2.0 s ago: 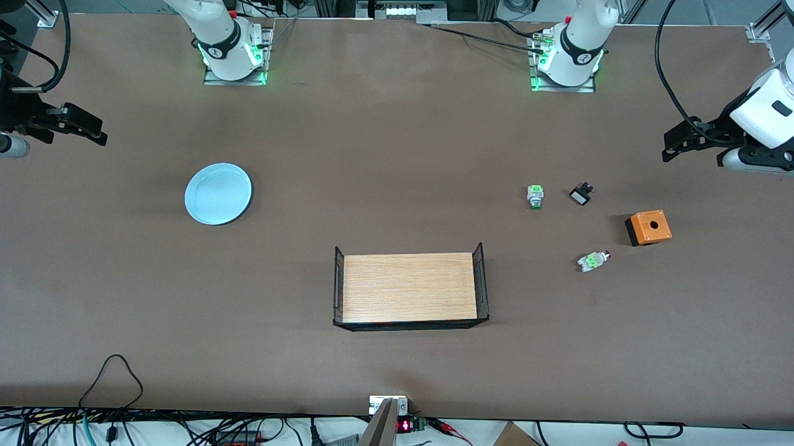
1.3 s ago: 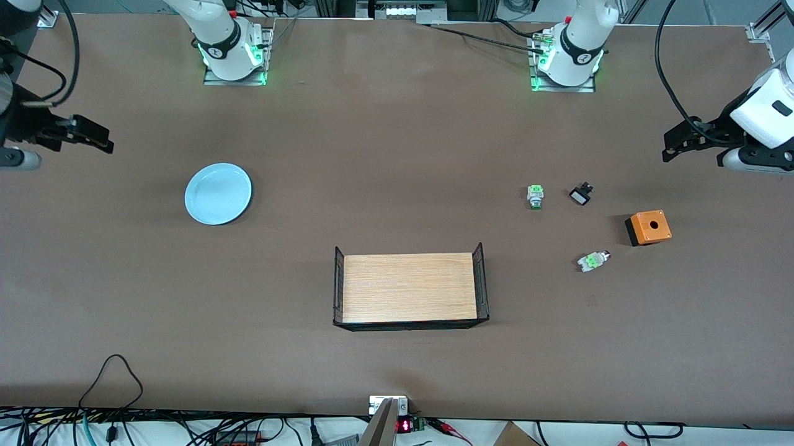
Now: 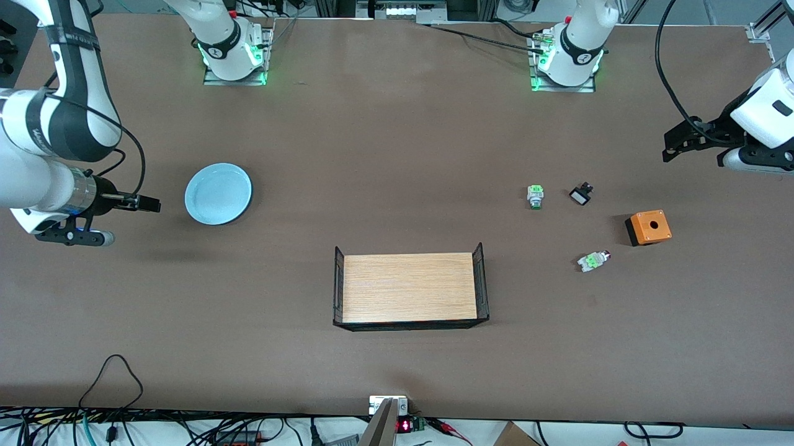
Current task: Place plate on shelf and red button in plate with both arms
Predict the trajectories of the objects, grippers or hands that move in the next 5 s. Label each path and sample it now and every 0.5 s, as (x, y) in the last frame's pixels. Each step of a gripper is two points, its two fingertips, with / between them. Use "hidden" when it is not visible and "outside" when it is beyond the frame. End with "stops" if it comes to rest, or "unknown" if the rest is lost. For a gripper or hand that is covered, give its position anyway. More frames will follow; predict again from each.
light blue plate: (218, 193) (218, 193) (218, 193) (218, 193) (218, 193) (219, 193) (223, 194) (226, 197) (229, 200) (231, 198) (241, 195)
robot's right gripper: (118, 203)/(156, 208) (147, 197)/(181, 201) (168, 189)/(199, 193) (166, 183)/(196, 187) (168, 182)/(197, 187) (177, 185)/(205, 189) (187, 187)/(204, 189) (200, 191)/(201, 191) (197, 192)/(198, 193) (183, 193)/(184, 193) (200, 184)/(201, 184)

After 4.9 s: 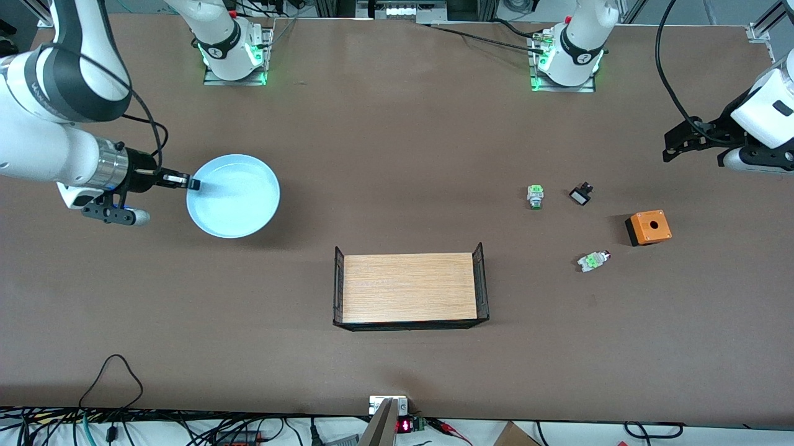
light blue plate: (233, 196) (290, 191) (337, 200) (369, 223) (382, 240) (388, 251) (393, 261) (397, 270) (401, 273) (404, 276) (406, 279)
robot's left gripper: (666, 158)/(716, 162) (666, 158)/(716, 162) (666, 158)/(716, 162) (666, 158)/(716, 162) (666, 158)/(716, 162) (666, 158)/(716, 162) (666, 158)/(716, 162) (667, 156)/(717, 160) (654, 153)/(702, 157) (647, 211)/(687, 228) (629, 233)/(656, 261)
robot's right gripper: (196, 185)/(197, 185) (253, 169)/(254, 170) (313, 172)/(313, 172) (338, 193)/(339, 193) (356, 206)/(356, 207) (366, 224)/(366, 224) (371, 233)/(372, 234) (373, 238)/(374, 238) (374, 243)/(375, 244) (381, 245)/(381, 246) (380, 248)/(380, 249)

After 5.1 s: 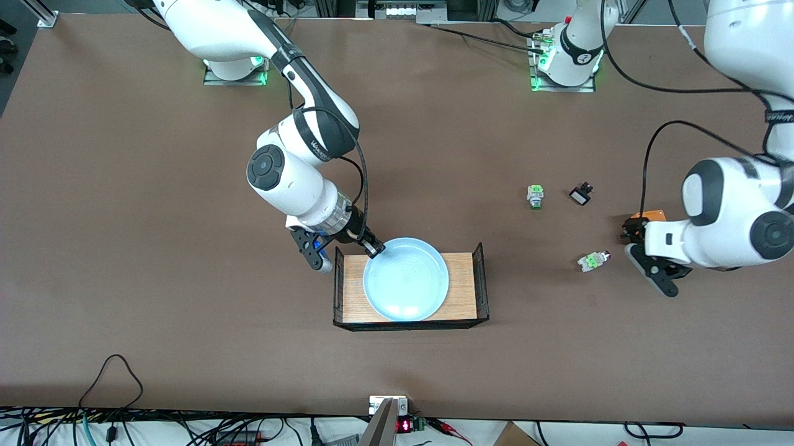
red button with green-white body: (593, 260) (593, 260) (593, 260) (593, 260) (591, 257) (591, 237) (558, 210) (492, 211) (447, 246) (421, 270) (423, 276)
robot's left gripper: (624, 236)/(649, 265) (597, 241)/(618, 269) (583, 245)/(604, 272) (583, 248)/(600, 269) (584, 253)/(593, 265) (592, 242)/(603, 254) (559, 209)/(577, 216) (469, 193)/(489, 197) (424, 255)/(441, 258) (410, 263)/(427, 268) (413, 272)/(430, 277)
robot's right gripper: (379, 248)/(381, 250) (368, 237)/(383, 254) (307, 210)/(333, 237) (212, 190)/(253, 204) (120, 192)/(168, 200) (66, 200)/(117, 206) (62, 188)/(108, 192) (70, 177)/(116, 181) (71, 175)/(116, 178) (64, 172)/(111, 173) (62, 165)/(109, 167)

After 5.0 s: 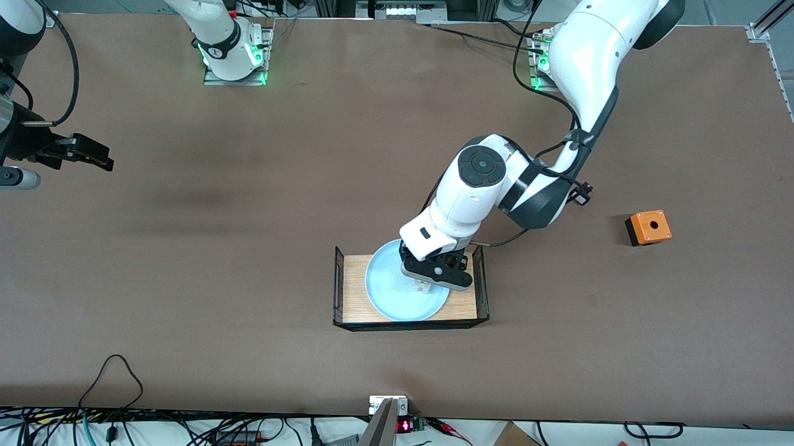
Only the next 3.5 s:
robot's left gripper: (413, 272)/(430, 277) (408, 274)/(434, 281) (430, 251)/(472, 259) (492, 186)/(541, 193) (572, 181)/(620, 195) (648, 170)/(698, 180) (653, 150)/(701, 158) (661, 144)/(711, 150)

